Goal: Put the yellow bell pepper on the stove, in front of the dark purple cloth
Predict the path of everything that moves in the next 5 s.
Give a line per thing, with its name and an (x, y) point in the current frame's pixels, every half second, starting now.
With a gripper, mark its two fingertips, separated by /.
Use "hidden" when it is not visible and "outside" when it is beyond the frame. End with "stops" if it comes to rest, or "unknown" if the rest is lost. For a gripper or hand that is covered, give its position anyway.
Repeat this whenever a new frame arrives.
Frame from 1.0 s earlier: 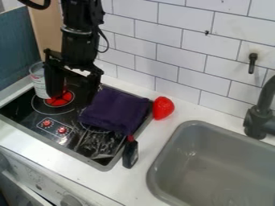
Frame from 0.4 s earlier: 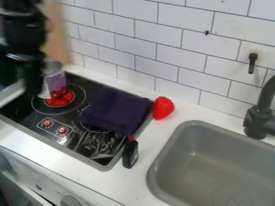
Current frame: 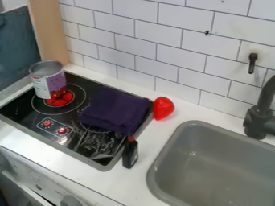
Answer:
yellow bell pepper: hidden hidden hidden hidden hidden hidden hidden hidden (52, 109) (66, 120) (74, 126)
black robot gripper: outside outside outside outside outside outside outside outside (40, 93)/(48, 92) (55, 103)/(64, 103) (65, 109)/(74, 109)

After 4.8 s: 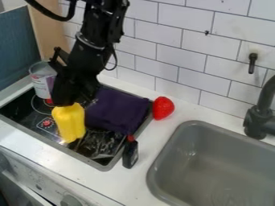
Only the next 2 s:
yellow bell pepper: (69, 122) (80, 130) (80, 131) stops
black robot gripper: (59, 105)/(68, 105) (70, 111)/(81, 112) (65, 99)/(82, 104) (60, 86)/(83, 97) (56, 79)/(83, 92)

